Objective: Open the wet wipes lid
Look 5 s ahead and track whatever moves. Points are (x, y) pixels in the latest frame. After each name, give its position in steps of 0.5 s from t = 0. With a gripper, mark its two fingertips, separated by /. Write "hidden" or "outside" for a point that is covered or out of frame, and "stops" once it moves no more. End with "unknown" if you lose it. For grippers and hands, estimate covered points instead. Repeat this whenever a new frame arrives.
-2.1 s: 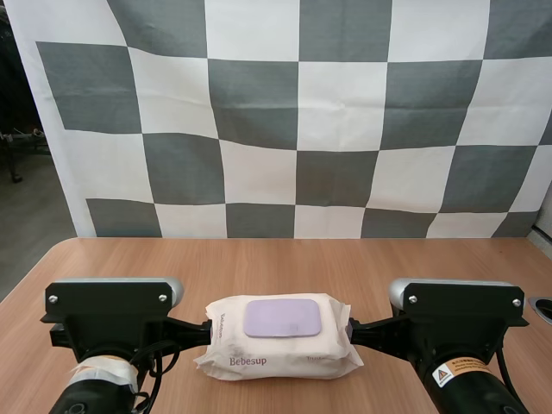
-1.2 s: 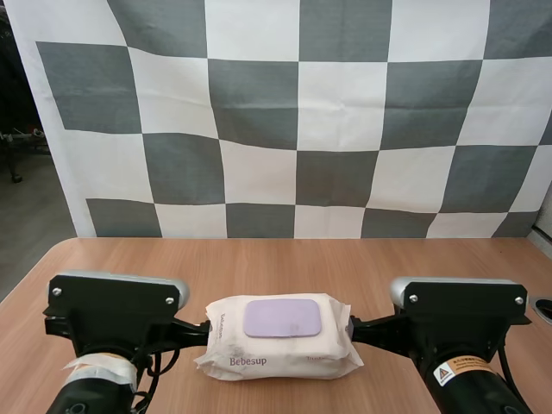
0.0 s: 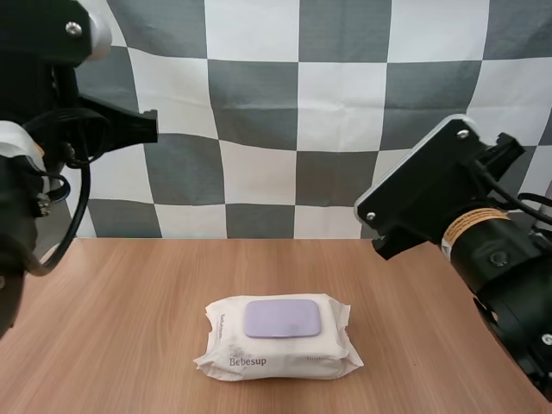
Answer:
robot's left gripper: (68, 83)/(68, 83) (150, 235)/(150, 235) (175, 263)/(175, 263) (207, 297)/(207, 297) (202, 312)/(202, 312) (147, 323)/(168, 328) (171, 334)/(198, 344) (187, 332)/(215, 348) (189, 333)/(218, 349) (213, 331)/(239, 350) (217, 337)/(243, 357)
robot's right gripper: (397, 184)/(397, 184) (366, 246)/(366, 246) (362, 323)/(362, 323) (309, 315)/(309, 315) (309, 319)/(309, 319) (291, 341)/(297, 324) (288, 353)/(296, 328) (286, 350)/(295, 323) (281, 359)/(288, 331) stops

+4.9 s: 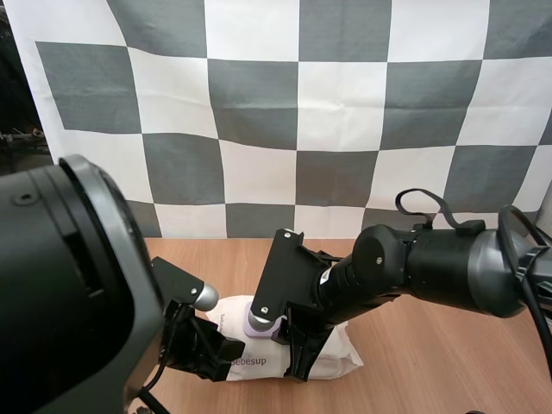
wet wipes pack with purple lid: (279, 336) (279, 337) (280, 337) (280, 337) (281, 337) (281, 334) (277, 325) (270, 320) stops
robot's left gripper: (213, 329)/(239, 348) (203, 338)/(231, 358) (227, 341)/(237, 349) (232, 344)/(233, 345) (235, 340)/(235, 340) stops
robot's right gripper: (281, 356)/(288, 329) (281, 356)/(288, 329) (281, 356)/(288, 328) (286, 360)/(291, 332) (284, 360)/(289, 335) (287, 357)/(290, 340) (288, 336)/(288, 333) (284, 313)/(284, 313) (289, 342)/(291, 321) (287, 335)/(289, 315) (285, 332)/(287, 313)

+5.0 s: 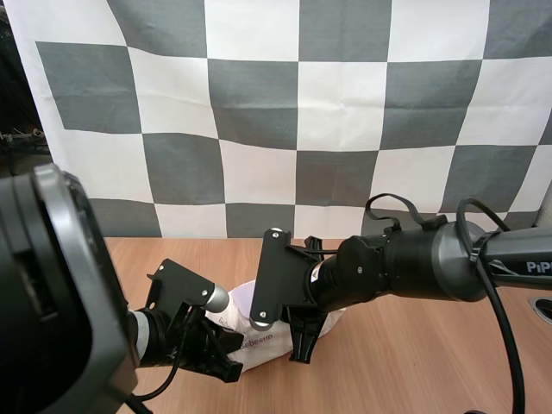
wet wipes pack with purple lid: (267, 318) (254, 312) (253, 310) stops
robot's left gripper: (237, 341)/(238, 341) (237, 341)/(238, 341) (238, 341)/(238, 341) (239, 341)/(239, 341) (239, 342)/(239, 342) (238, 344)/(238, 344) (236, 342)/(236, 342) (186, 262)/(210, 285) (137, 101)/(138, 101) (141, 151)/(141, 151) (172, 289)/(172, 289)
robot's right gripper: (285, 332)/(287, 313) (282, 311)/(282, 310) (279, 297)/(279, 296) (274, 282)/(274, 282) (255, 277)/(255, 277) (248, 281)/(248, 281) (247, 283)/(247, 283) (254, 250)/(261, 237) (293, 195)/(293, 195) (310, 171)/(310, 171) (365, 210)/(365, 210)

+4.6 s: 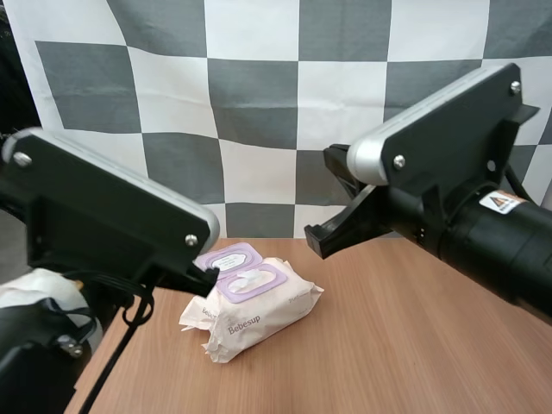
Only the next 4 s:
robot's left gripper: (154, 186)/(154, 186) (169, 299)/(169, 299) (136, 302)/(136, 302) (137, 268)/(137, 268) (149, 288)/(149, 288) (170, 293)/(170, 293) stops
robot's right gripper: (318, 171)/(319, 171) (378, 228)/(378, 228) (371, 268)/(371, 268) (378, 303)/(379, 303) (408, 264)/(408, 264) (441, 257)/(441, 257) (404, 272)/(404, 272) (406, 289)/(406, 289) (411, 302)/(411, 302)

